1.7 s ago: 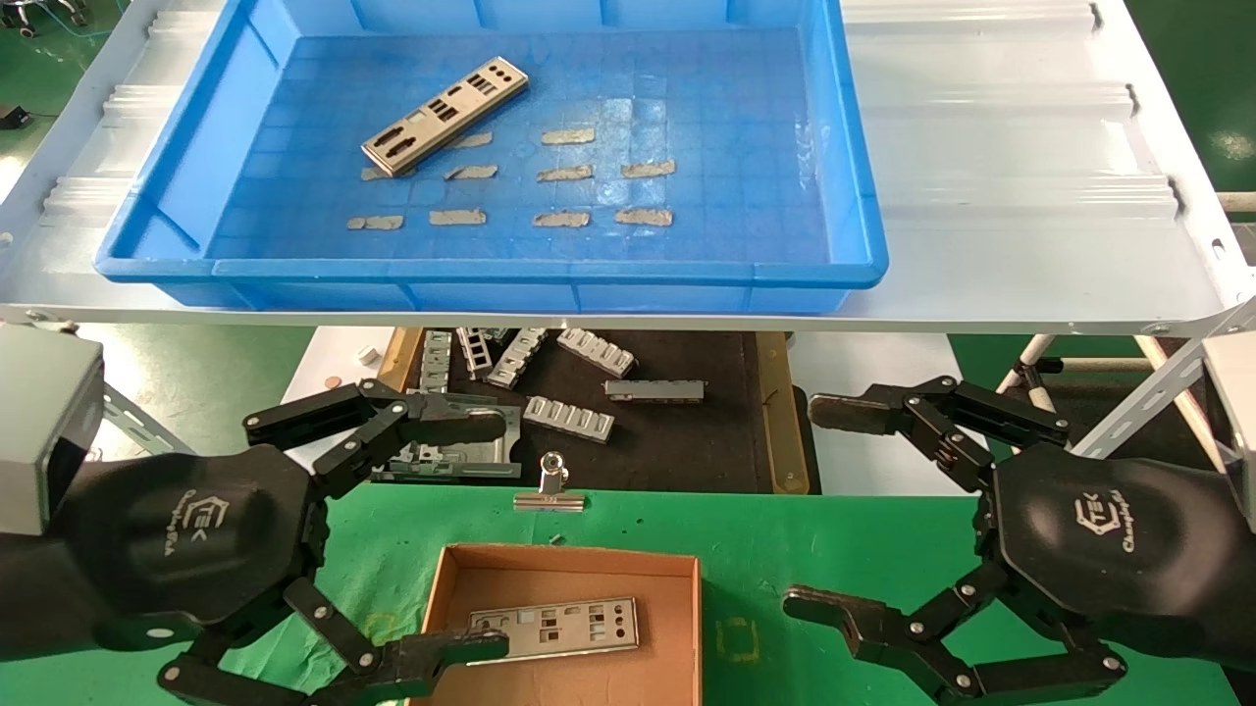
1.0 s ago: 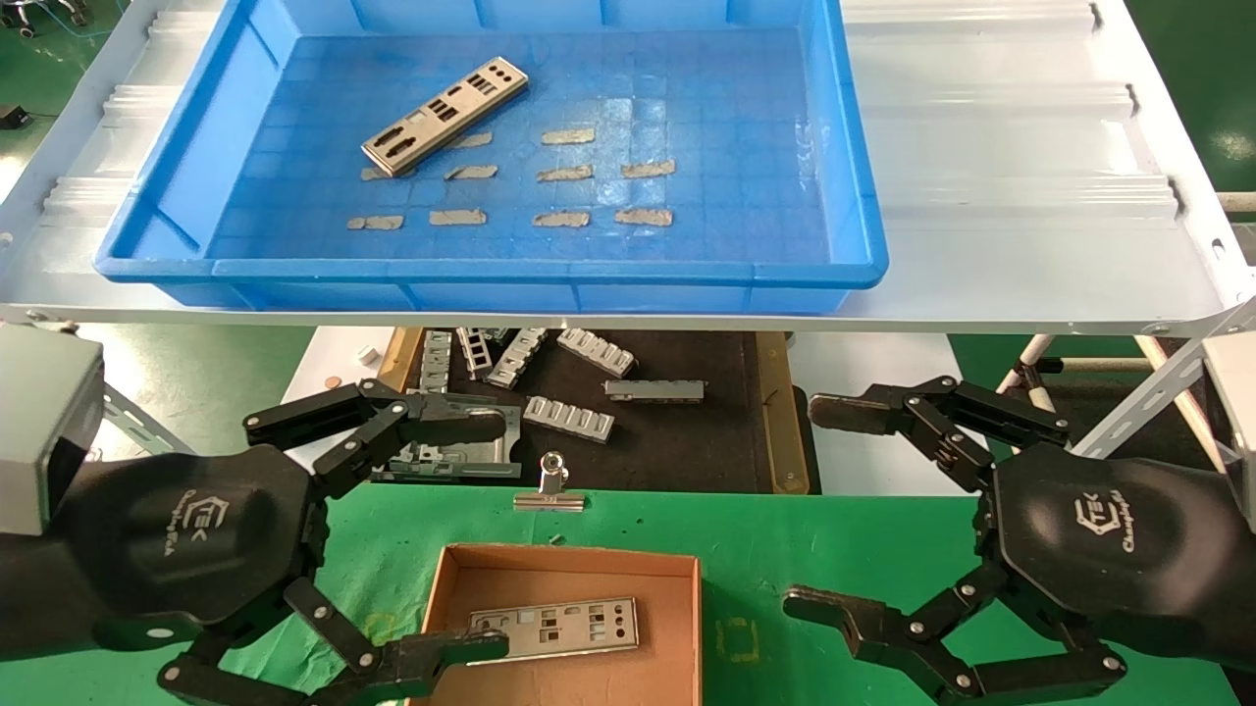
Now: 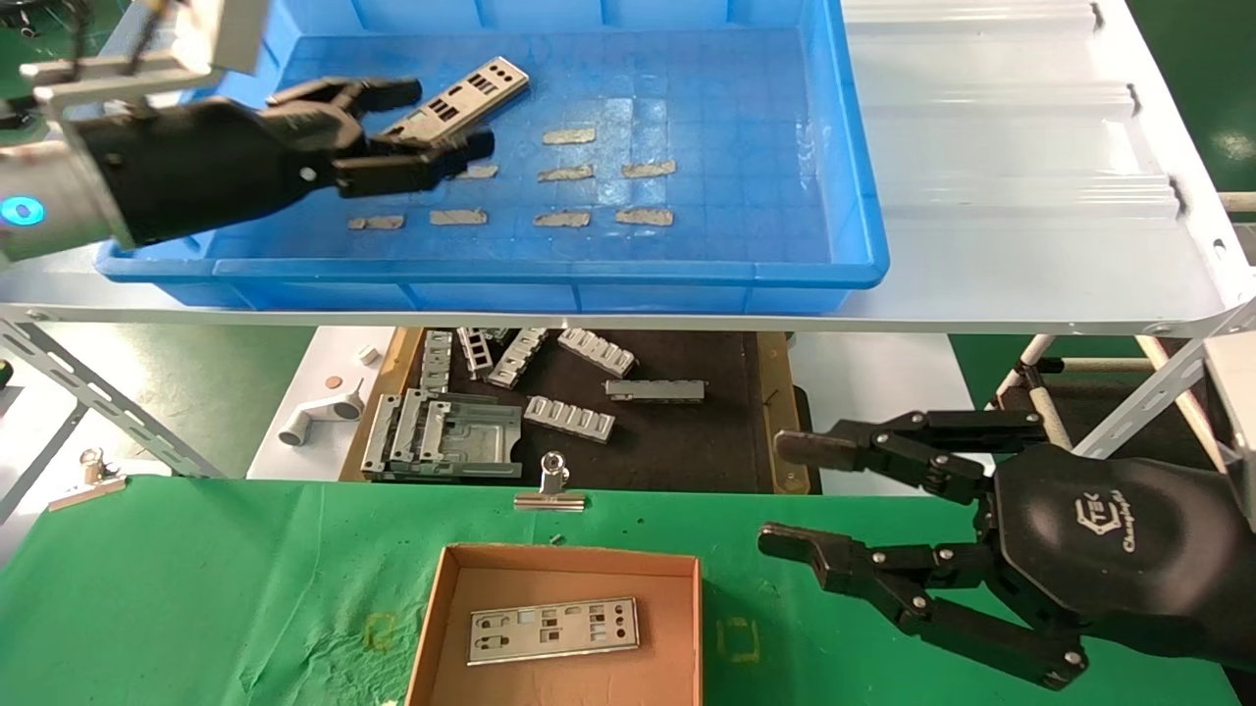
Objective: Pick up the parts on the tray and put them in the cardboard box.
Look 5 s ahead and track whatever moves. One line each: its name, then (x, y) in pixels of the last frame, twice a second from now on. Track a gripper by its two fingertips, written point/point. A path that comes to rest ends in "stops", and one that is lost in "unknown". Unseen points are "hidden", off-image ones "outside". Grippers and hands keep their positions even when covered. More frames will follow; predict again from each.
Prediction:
left gripper: (420, 90)/(493, 143) (418, 81)/(493, 133) (415, 72)/(493, 122) (419, 70)/(489, 114) (427, 72)/(484, 107) (434, 74)/(479, 101) (437, 76)/(481, 103) (436, 78)/(487, 111) (436, 80)/(493, 120) (437, 81)/(490, 116) (443, 82)/(485, 110)
right gripper: (775, 447)/(760, 539) (771, 462)/(761, 521) (767, 477)/(763, 503) stops

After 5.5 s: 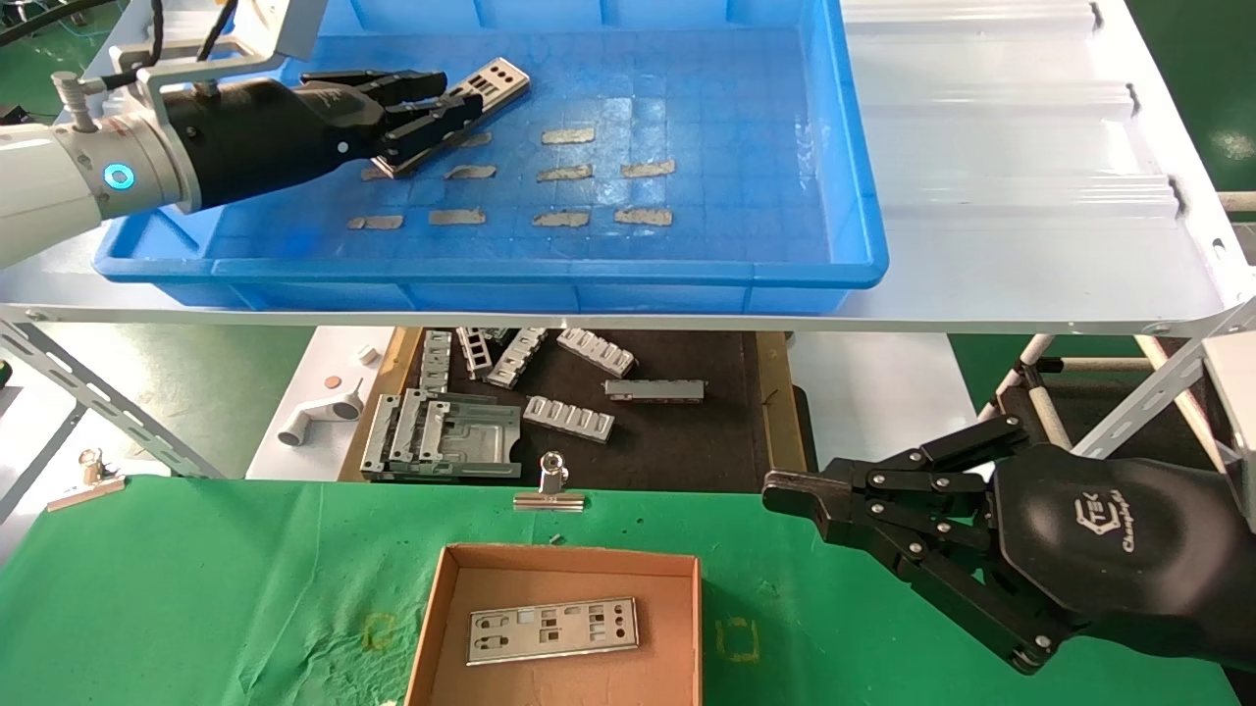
silver metal I/O shield plate: (449, 114) (449, 75) (463, 78) (510, 261) (530, 524) (552, 644) (554, 641) (551, 629) stops
left gripper: (448, 82)/(483, 104) (449, 33)/(485, 57) (469, 25)/(499, 71) (526, 216)/(534, 296) (554, 479)/(553, 564) (586, 604)/(585, 677) (585, 611)/(589, 668) (574, 595)/(582, 648) stops

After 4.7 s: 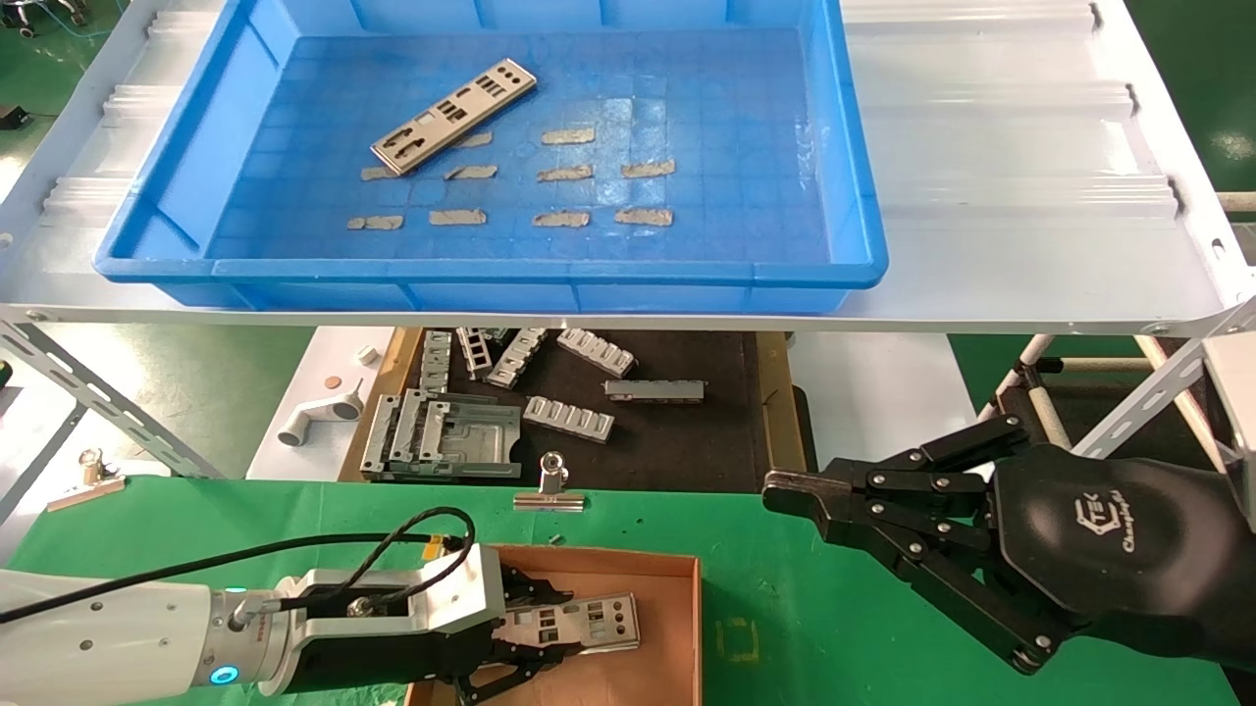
left gripper: (573, 594)/(583, 647) (569, 594)/(581, 651) (563, 558)/(568, 658) (553, 547)/(575, 667) (557, 510)/(585, 641) (555, 471)/(579, 622) (530, 441)/(549, 624) (512, 427)/(514, 642) stops
right gripper: (765, 482)/(763, 496) (765, 482)/(763, 496) (765, 482)/(763, 496) (765, 477)/(761, 504) (775, 445)/(760, 539) (797, 418)/(773, 584) (809, 410)/(785, 600) stops

